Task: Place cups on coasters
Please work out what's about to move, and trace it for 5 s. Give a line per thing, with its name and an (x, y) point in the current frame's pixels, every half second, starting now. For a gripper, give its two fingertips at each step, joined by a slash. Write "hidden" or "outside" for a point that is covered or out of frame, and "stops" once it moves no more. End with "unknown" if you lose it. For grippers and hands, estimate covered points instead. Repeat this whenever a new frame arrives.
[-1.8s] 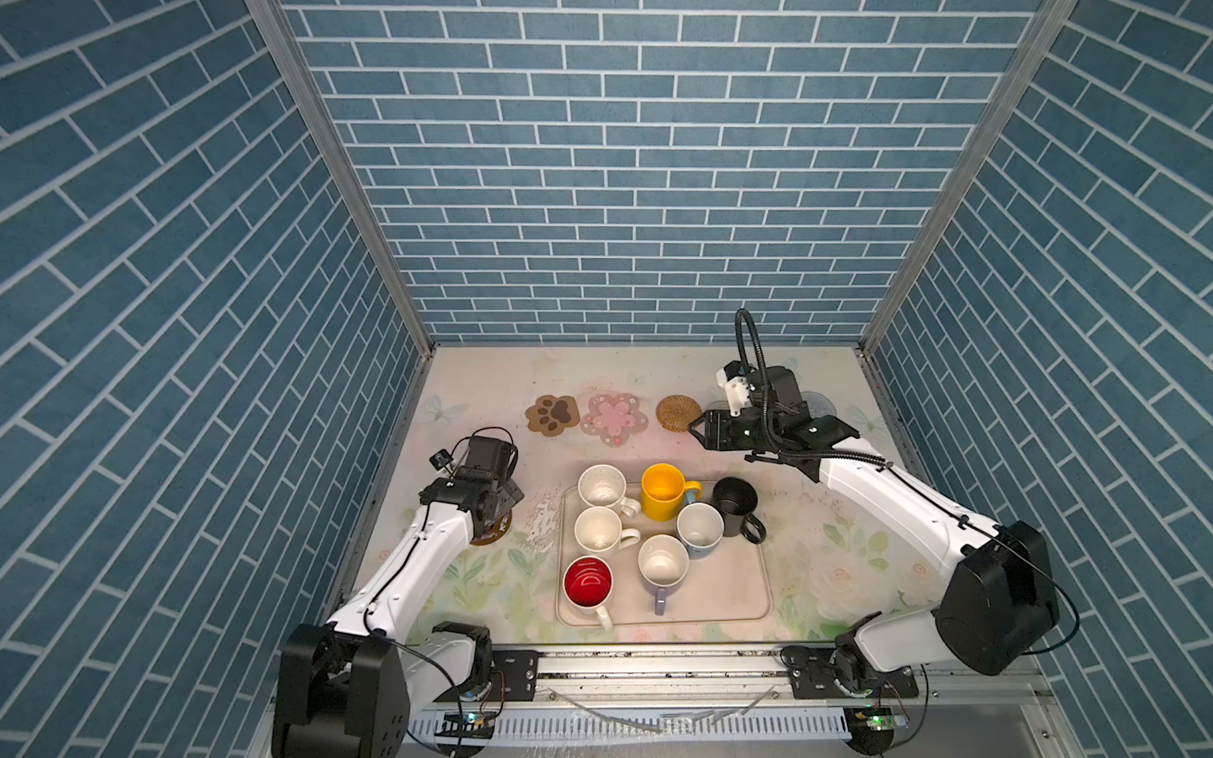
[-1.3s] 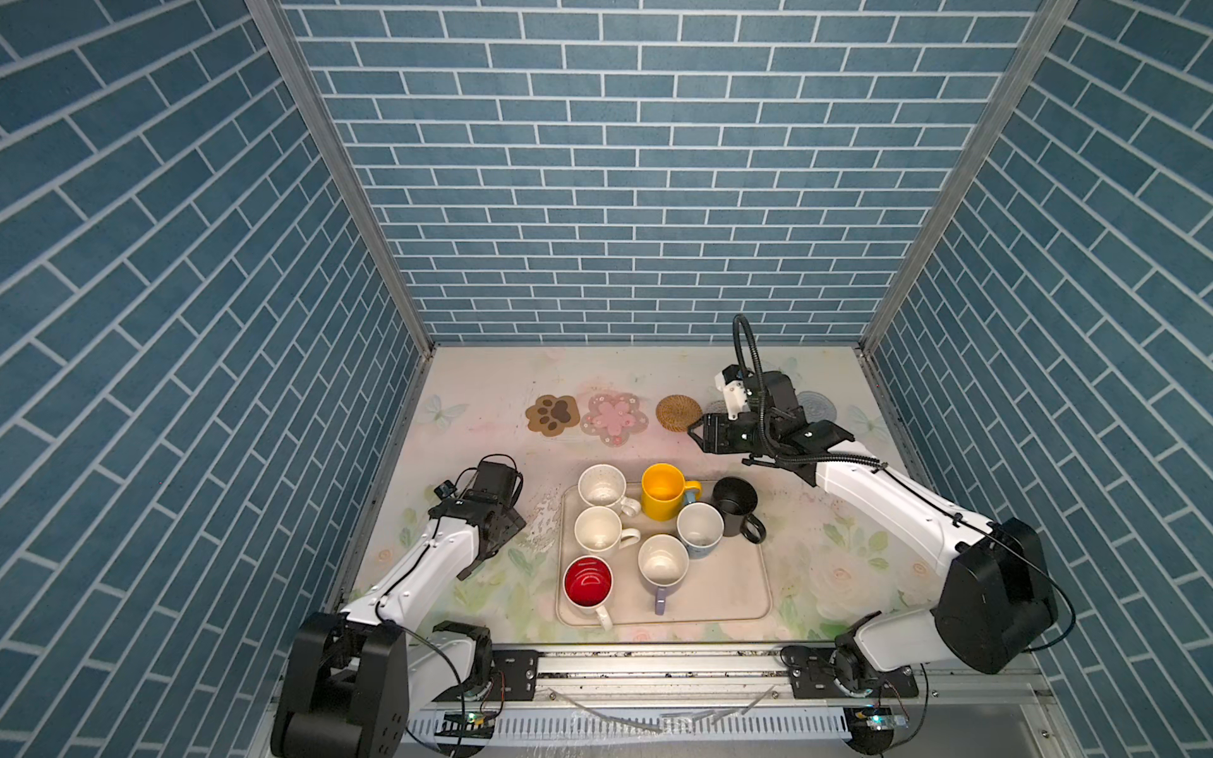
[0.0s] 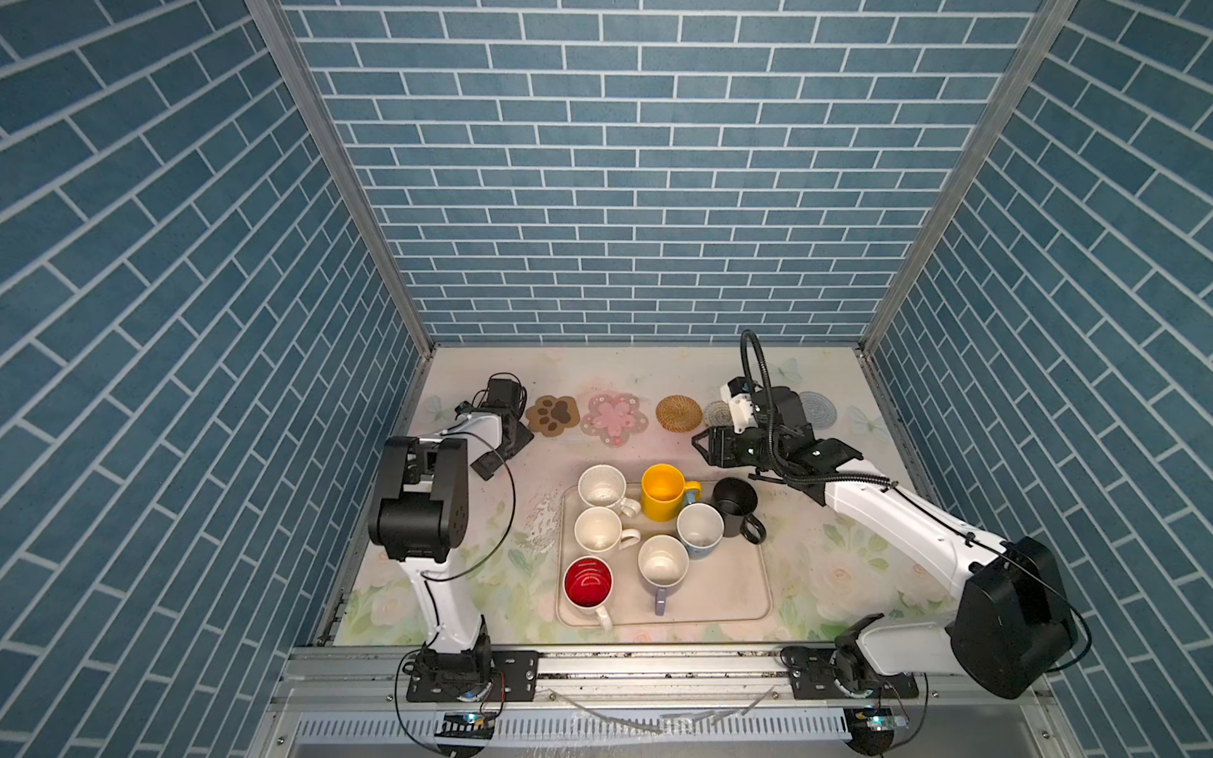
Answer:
robot's left gripper: (486, 467)/(515, 440) (494, 447)/(523, 422) (493, 422)/(528, 397) (526, 434)/(569, 420) (544, 464)/(592, 464) (533, 503)/(577, 500) (533, 529)/(563, 524) (541, 541)/(564, 536) (552, 532)/(569, 529) (559, 527)/(568, 525) (564, 526)/(566, 526)
robot's right gripper: (693, 440)/(715, 439) (688, 438)/(710, 437) (705, 438)/(731, 435) (747, 467)/(775, 464) (759, 528)/(778, 528) (753, 534)/(774, 535) (780, 506)/(797, 510) (762, 502)/(775, 509) (753, 513)/(764, 520) (748, 520)/(757, 525) (749, 519)/(750, 520)

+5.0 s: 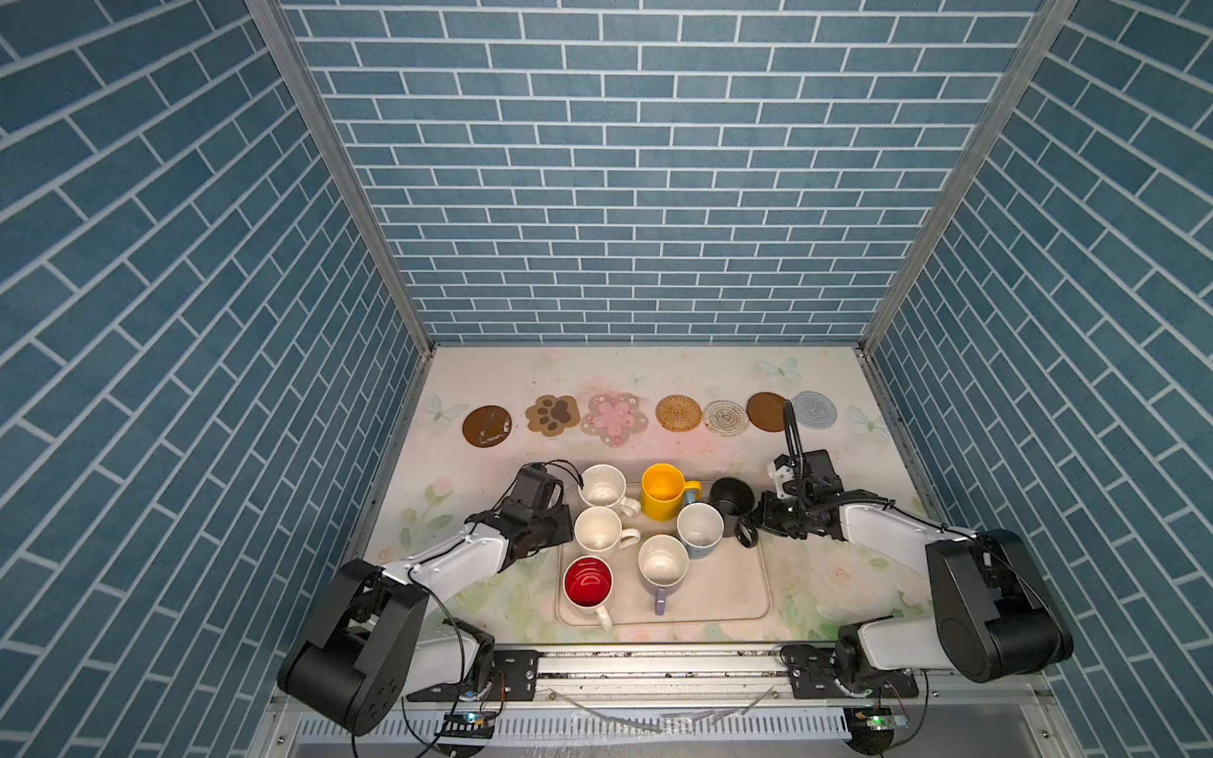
beige tray: (663, 546) (661, 536) (658, 526) (656, 512) stops
black mug: (732, 506) (729, 496) (726, 487) (722, 474) (722, 468) (722, 468) (722, 468) (722, 468) (722, 467) (722, 461) (722, 457)
lavender mug: (661, 567) (659, 555) (656, 543) (654, 527) stops
light blue mug: (699, 529) (697, 518) (694, 507) (692, 493) stops
yellow mug: (665, 491) (663, 481) (661, 471) (660, 459) stops
white speckled mug: (605, 491) (604, 480) (603, 470) (603, 457) stops
cream white mug: (601, 532) (599, 521) (598, 509) (599, 495) stops
white mug with red interior: (588, 586) (586, 572) (585, 558) (584, 540) stops
robot's left gripper: (564, 526)/(566, 526) (565, 525)/(566, 525) (562, 512)/(564, 512) (564, 489)/(566, 488) (559, 482)/(569, 479) (528, 457)/(570, 443) (512, 448)/(560, 437) (512, 486)/(561, 483) stops
robot's right gripper: (749, 519)/(750, 520) (749, 519)/(750, 520) (744, 507)/(745, 507) (739, 488)/(740, 488) (736, 480)/(741, 482) (751, 464)/(766, 469) (750, 478)/(774, 479) (739, 502)/(763, 501) (732, 502)/(750, 501) (734, 492)/(745, 491) (733, 487)/(739, 486)

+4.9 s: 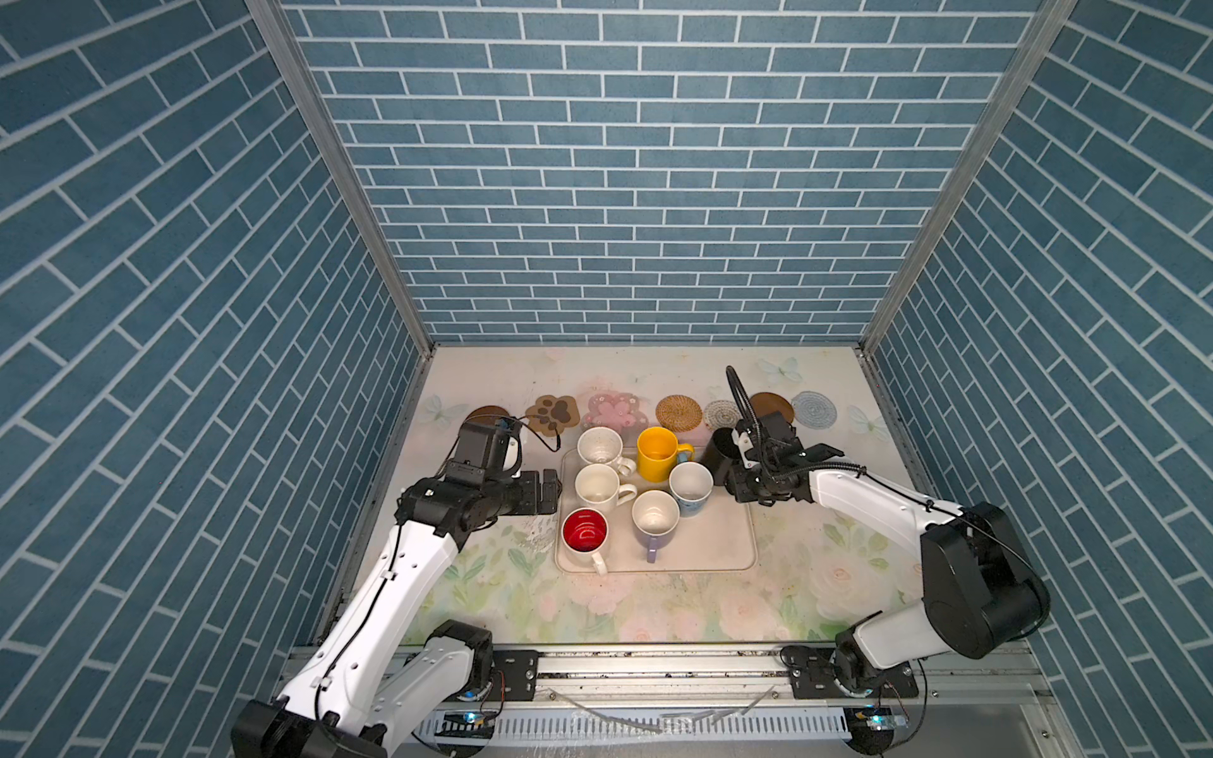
black mug: (722, 457) (723, 457) (730, 452) (743, 443) (768, 409) (796, 402) (808, 398) (815, 393) stops
robot's left gripper: (512, 489)/(561, 488) (509, 488)/(559, 487) (511, 489)/(560, 488) (511, 487)/(560, 486) (522, 440)/(571, 440) (551, 414)/(598, 414) (566, 393)/(613, 394) (573, 382)/(619, 384) stops
robot's right gripper: (733, 487)/(740, 487) (735, 488)/(741, 487) (741, 482)/(748, 481) (756, 473)/(764, 472) (779, 439)/(787, 439) (797, 430)/(805, 431) (815, 422)/(822, 424) (817, 412)/(824, 413) stops

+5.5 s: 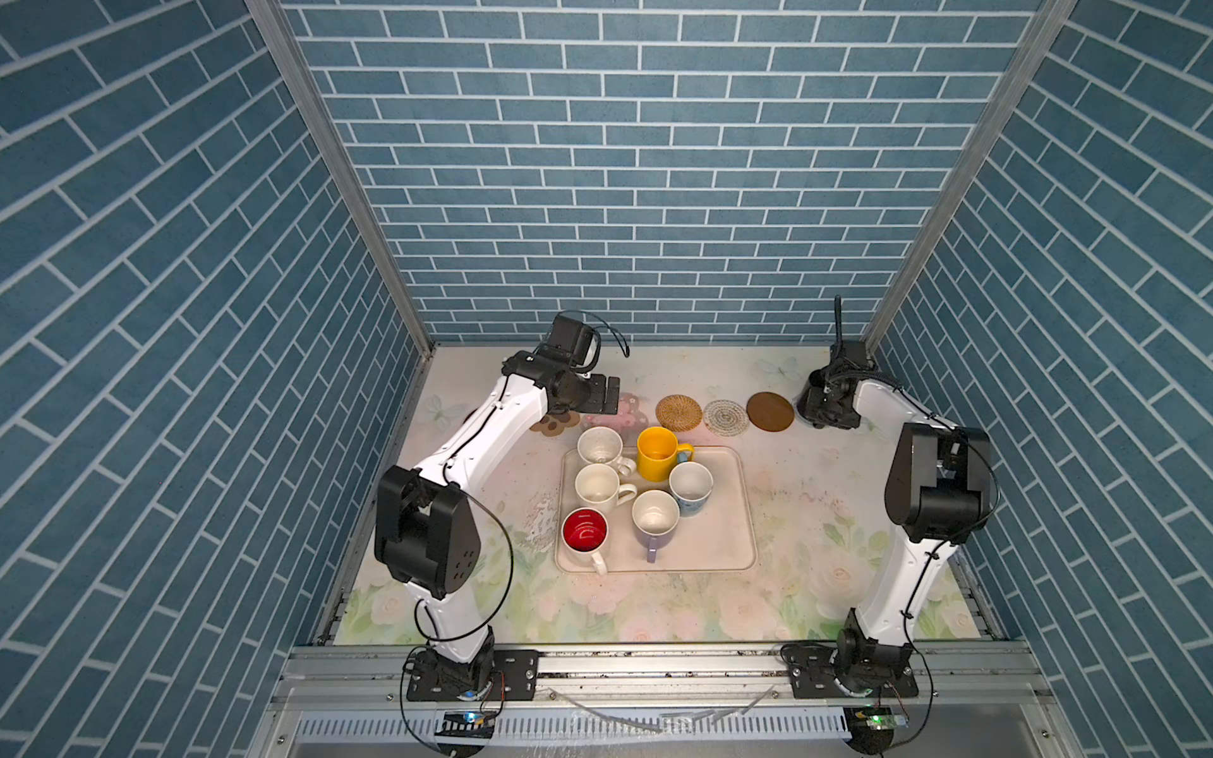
robot's left gripper: (570, 398)/(616, 400) (553, 406)/(602, 409) (533, 447)/(583, 450) (525, 503)/(570, 506) (533, 522)/(578, 523) (557, 546)/(602, 549) (565, 543)/(609, 543) (550, 519)/(598, 516) (541, 510)/(592, 507) (536, 502)/(587, 503) (533, 496)/(584, 497)
robot's right gripper: (813, 415)/(831, 419) (817, 399)/(842, 404) (793, 409)/(819, 412) (750, 454)/(774, 452) (748, 491)/(771, 490) (748, 495)/(771, 496) (749, 499)/(770, 499) (735, 499)/(754, 496) (700, 524)/(725, 518) (657, 533)/(686, 525) (646, 544)/(672, 537)

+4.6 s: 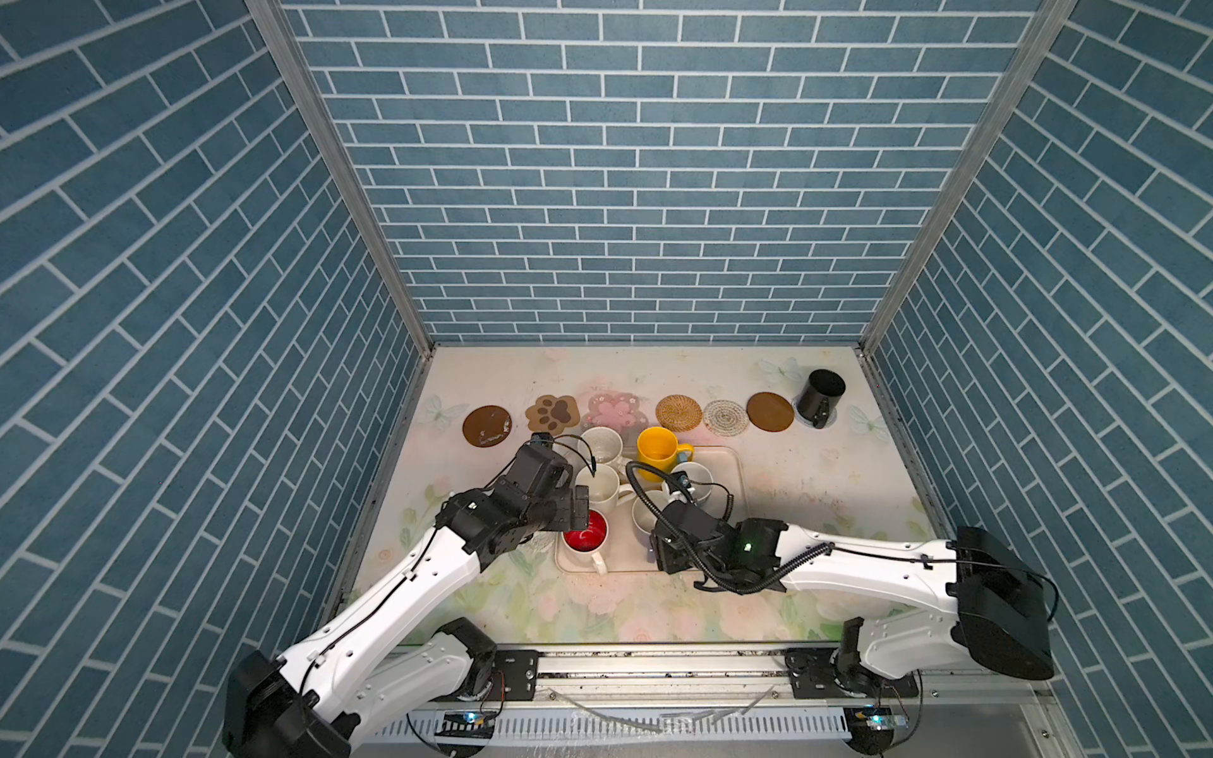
lavender mug: (654, 521) (654, 521) (654, 521) (656, 519) (656, 512) (653, 505) (678, 463) (719, 424) (760, 396) (784, 397) (781, 391)
robot's left gripper: (536, 500)/(586, 502) (532, 496)/(583, 497) (536, 494)/(587, 495) (537, 494)/(588, 495) (528, 497)/(580, 498) (523, 493)/(576, 494) (528, 474)/(582, 477) (549, 438)/(603, 443) (574, 413)/(626, 420) (574, 409)/(623, 414) (566, 405)/(614, 409)
robot's right gripper: (651, 540)/(681, 531) (649, 543)/(671, 538) (660, 546)/(672, 543) (662, 547)/(668, 545) (662, 550)/(668, 547) (663, 540)/(670, 537) (682, 491)/(688, 489) (729, 441)/(736, 440) (763, 420)/(770, 421) (783, 420)/(789, 421) (781, 406)/(787, 407)

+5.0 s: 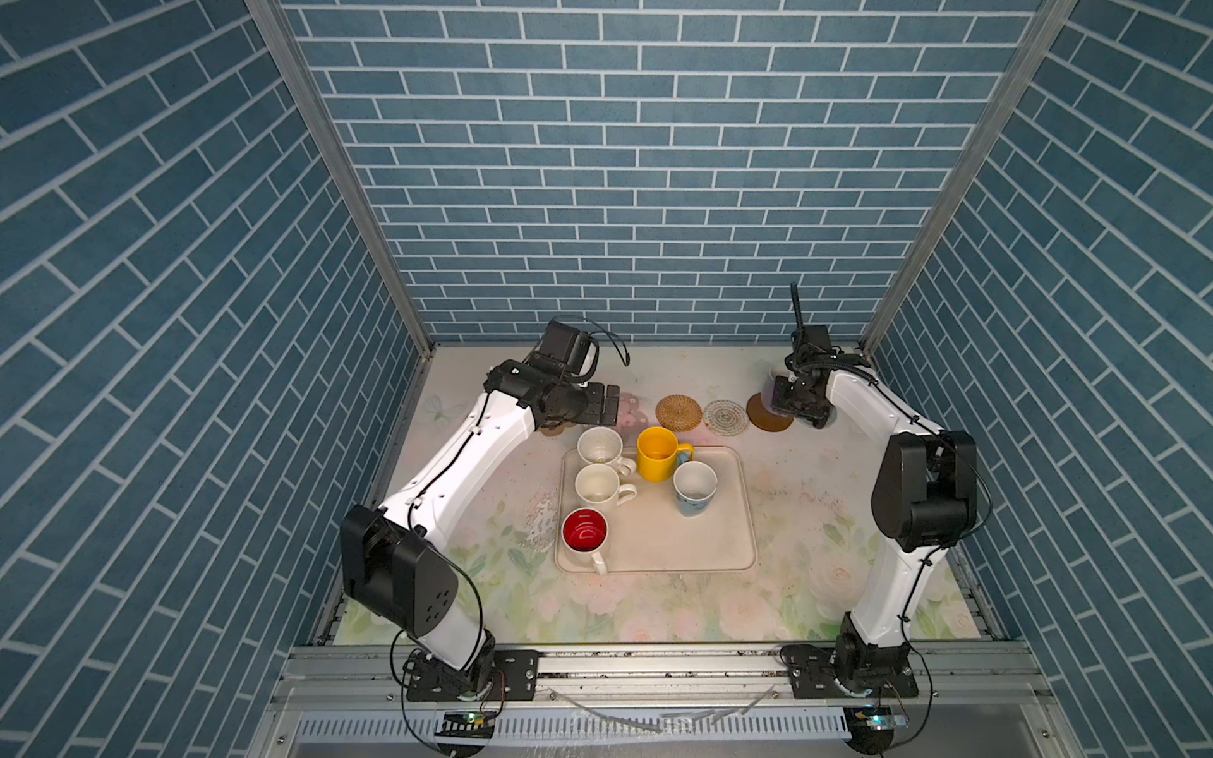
robot's left gripper: (566, 405)/(615, 409) (566, 407)/(614, 409) (566, 406)/(614, 409) (563, 410)/(611, 412) (555, 415)/(604, 417) (551, 445)/(600, 445) (549, 475)/(597, 475) stops
robot's right gripper: (781, 407)/(787, 408) (780, 410)/(786, 412) (777, 410)/(783, 411) (768, 408)/(782, 411) (770, 394)/(790, 398) (743, 402)/(769, 403) (696, 432)/(722, 430) (676, 451)/(701, 447) (682, 456)/(705, 452) (686, 456)/(708, 453) (695, 457)/(715, 454)

